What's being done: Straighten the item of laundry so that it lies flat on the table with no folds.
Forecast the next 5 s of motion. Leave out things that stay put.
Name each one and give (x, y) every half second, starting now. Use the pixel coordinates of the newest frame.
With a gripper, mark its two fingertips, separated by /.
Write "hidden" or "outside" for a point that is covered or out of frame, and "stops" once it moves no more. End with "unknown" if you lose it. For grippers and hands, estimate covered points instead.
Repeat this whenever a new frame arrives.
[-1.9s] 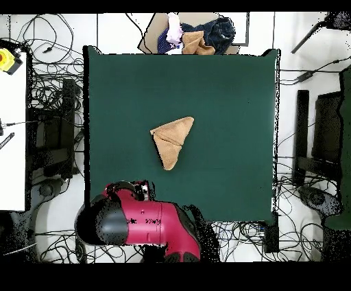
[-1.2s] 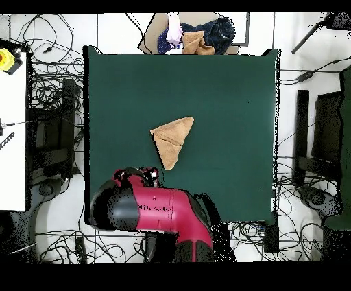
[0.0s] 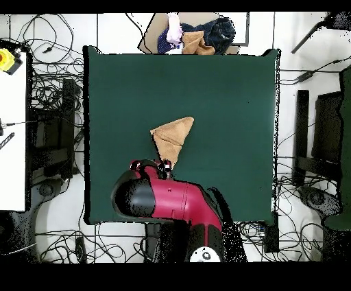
gripper: (152, 160)/(164, 160) (154, 156)/(166, 156) (153, 145)/(164, 145) (156, 135)/(167, 134) (156, 136)/(167, 136) (156, 135)/(167, 135) (159, 133)/(169, 133) (164, 135)/(174, 135) (171, 138)/(181, 138) (180, 137)/(190, 137) (182, 138)/(192, 138)

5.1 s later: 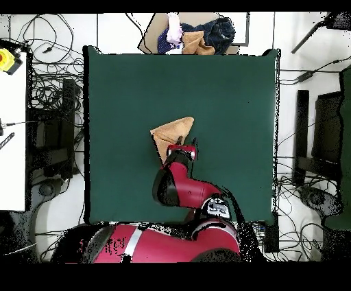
gripper: (182, 138)/(192, 138) (179, 136)/(189, 136) (174, 132)/(184, 132) (167, 125)/(177, 126) (172, 129)/(181, 130) (169, 134)/(178, 135) (168, 133)/(178, 134) (170, 133)/(175, 133) (172, 131)/(172, 131) (172, 132)/(172, 132) (167, 137)/(167, 137)

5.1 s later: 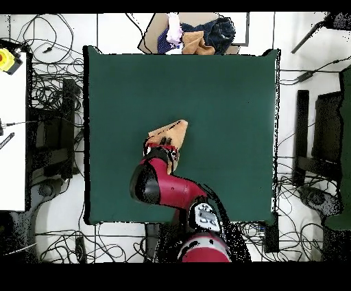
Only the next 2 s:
tan towel: (166, 145) (167, 150) (170, 150) (176, 158) (177, 158)
gripper: (166, 138)/(166, 138) (164, 146)/(164, 146) (164, 154)/(164, 154) (168, 171)/(168, 171) (189, 176)/(189, 176)

